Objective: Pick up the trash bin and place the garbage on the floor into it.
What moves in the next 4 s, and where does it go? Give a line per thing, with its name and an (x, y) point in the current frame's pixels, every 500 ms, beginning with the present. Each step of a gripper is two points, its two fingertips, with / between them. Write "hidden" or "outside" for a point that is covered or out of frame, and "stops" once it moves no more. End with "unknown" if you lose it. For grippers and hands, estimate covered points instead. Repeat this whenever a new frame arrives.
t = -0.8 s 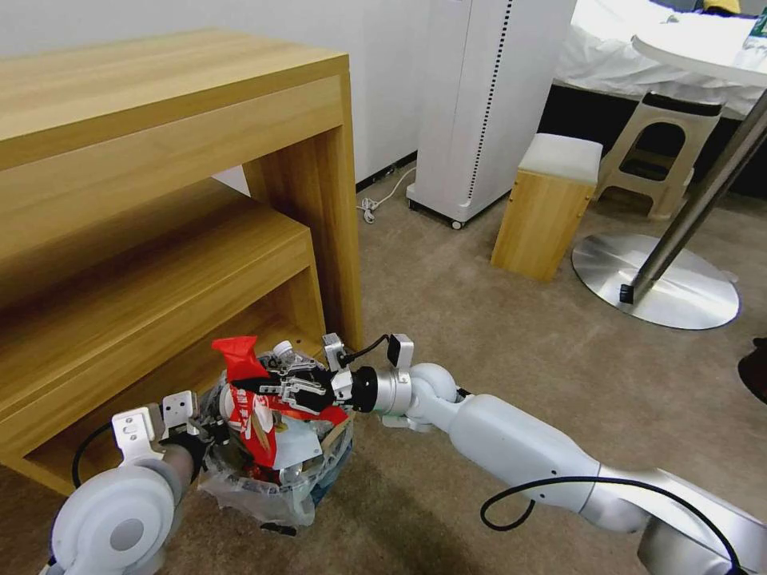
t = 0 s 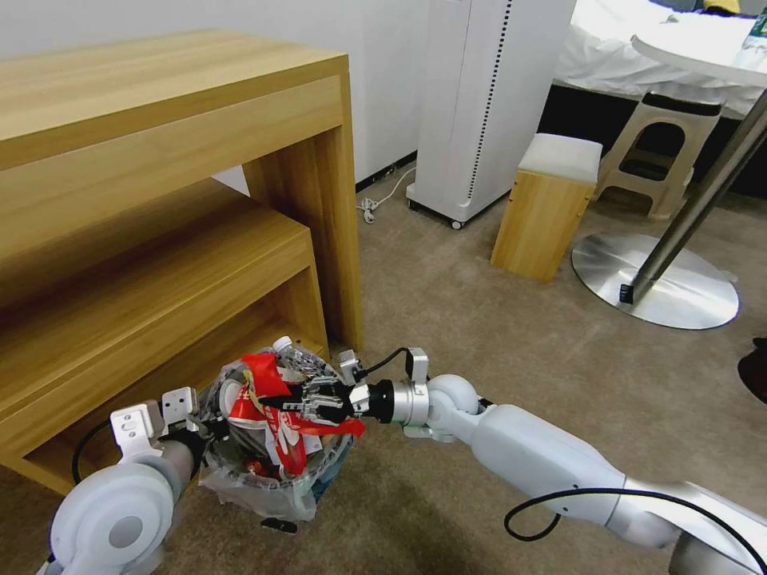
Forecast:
trash bin with plastic liner: (276, 438) (278, 439) (284, 458) (293, 474) (298, 478) stops
red snack wrapper: (290, 411) (302, 422) (310, 438) (315, 450) stops
robot's left gripper: (223, 413)/(224, 413) (224, 414)/(224, 414) (225, 421)/(225, 421) (240, 461)/(240, 461) (250, 465)/(250, 465) (226, 453)/(244, 446) (189, 416)/(243, 404) (183, 362)/(253, 363) (132, 383)/(203, 381)
robot's right gripper: (265, 396)/(264, 404) (300, 360)/(295, 386) (333, 284)/(320, 311) (409, 224)/(387, 258) (455, 224)/(426, 253) (492, 216)/(459, 242) (614, 228)/(556, 240) (732, 314)/(654, 308) (748, 395)/(664, 387)

